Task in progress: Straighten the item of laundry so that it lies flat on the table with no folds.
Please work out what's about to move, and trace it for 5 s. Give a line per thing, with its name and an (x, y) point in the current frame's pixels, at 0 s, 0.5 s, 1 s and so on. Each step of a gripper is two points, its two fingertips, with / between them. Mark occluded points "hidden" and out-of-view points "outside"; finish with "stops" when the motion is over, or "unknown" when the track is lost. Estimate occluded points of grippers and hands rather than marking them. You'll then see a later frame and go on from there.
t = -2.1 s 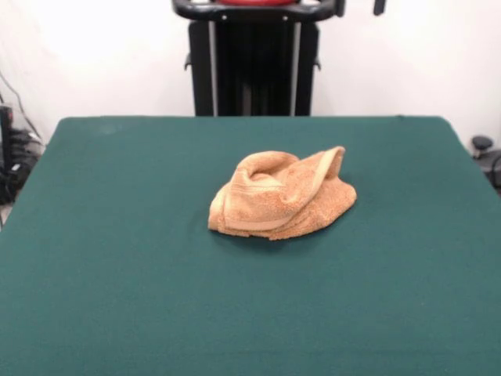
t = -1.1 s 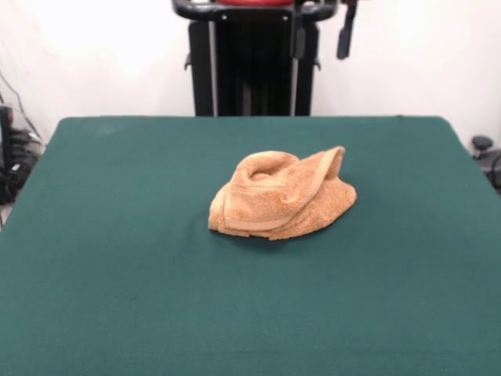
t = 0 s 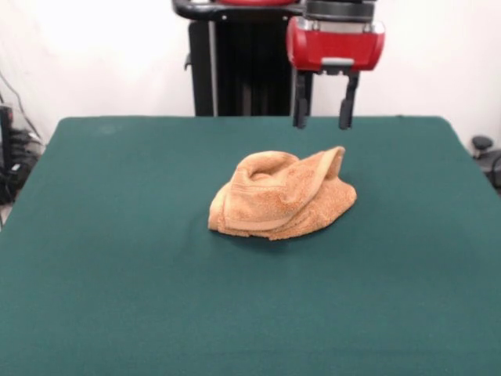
red two-finger gripper: (300, 127)/(344, 128) (297, 156)/(341, 156) (297, 184)/(338, 183) (305, 200)/(343, 200) (314, 214)/(349, 213) (317, 217)/(351, 217) (318, 217)/(352, 216) (325, 211)/(363, 210) (329, 195)/(368, 194) (329, 191)/(368, 189) (326, 193)/(363, 191)

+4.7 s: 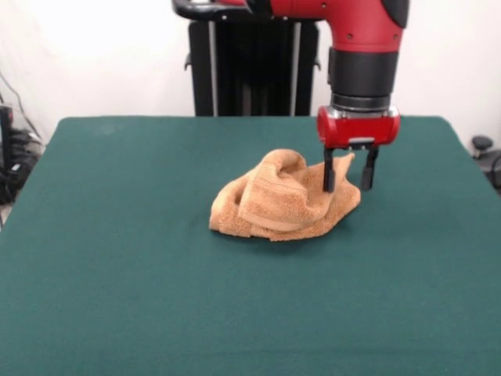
orange towel: (284, 198) (285, 197) (285, 196) (285, 195) (285, 194) (282, 193) (280, 191) (275, 189) (272, 185) stops
red two-finger gripper: (328, 191)/(366, 190) (324, 195)/(360, 193) (321, 194)/(356, 193) (319, 188)/(353, 187) (312, 178)/(345, 178) (289, 175)/(323, 174) (280, 173)/(314, 173) (257, 166)/(291, 167) (221, 150)/(257, 152) (204, 134)/(241, 137) (207, 116)/(245, 118)

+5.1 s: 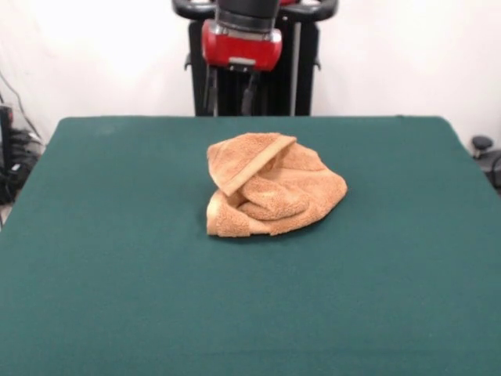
red two-finger gripper: (208, 112)/(246, 114) (242, 73)/(280, 76) (278, 60)/(316, 62) (307, 63)/(345, 66) (314, 64)/(353, 67) (324, 73)/(363, 77) (344, 97)/(384, 101) (353, 123)/(394, 126) (325, 137)/(370, 143) (259, 169)/(309, 177) (249, 212)/(296, 219)

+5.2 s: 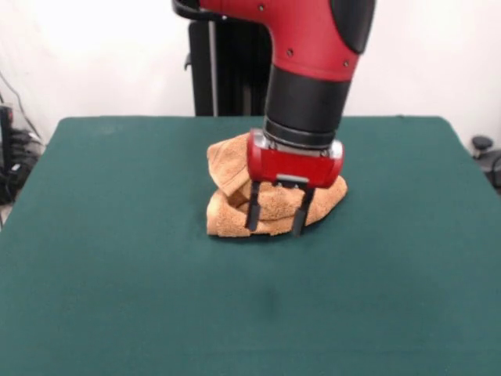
red two-finger gripper: (250, 230)/(296, 236) (271, 242)/(315, 245) (281, 225)/(327, 229) (282, 192)/(332, 197) (279, 169)/(328, 173) (275, 165)/(321, 170) (267, 180)/(310, 184) (268, 207)/(308, 209) (278, 225)/(316, 225) (282, 229)/(320, 230) (283, 226)/(322, 227)

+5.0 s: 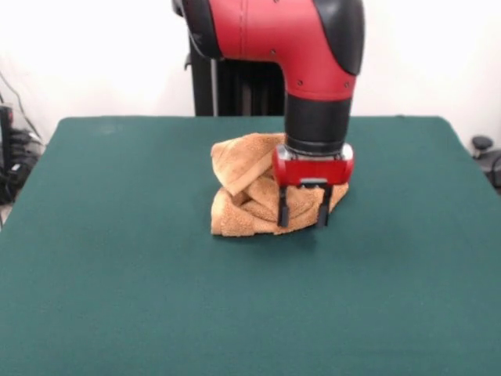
orange towel: (276, 185) (276, 185) (276, 185) (276, 188) (276, 193) (263, 191) (231, 179) (205, 160) (193, 161) stops
red two-finger gripper: (283, 226)/(322, 227) (268, 181)/(308, 182) (259, 167)/(300, 168) (258, 180)/(297, 181) (258, 199)/(295, 199) (242, 201)/(278, 199) (190, 174)/(226, 174) (104, 116)/(141, 120) (103, 109)/(140, 114) (108, 111)/(145, 115) (92, 92)/(131, 98)

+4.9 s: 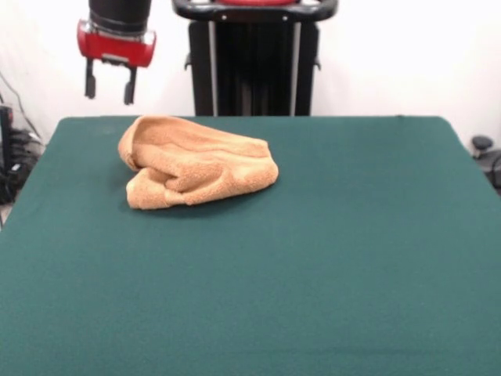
orange towel: (193, 164) (193, 164) (193, 164) (193, 164) (199, 164) (204, 166) stops
red two-finger gripper: (90, 98)/(128, 103) (99, 67)/(140, 76) (136, 86)/(178, 92) (175, 136)/(213, 138) (211, 168)/(246, 168) (221, 184)/(255, 184) (222, 184)/(255, 184) (221, 184)/(255, 185) (219, 184)/(253, 185) (218, 185)/(252, 187) (218, 186)/(250, 189)

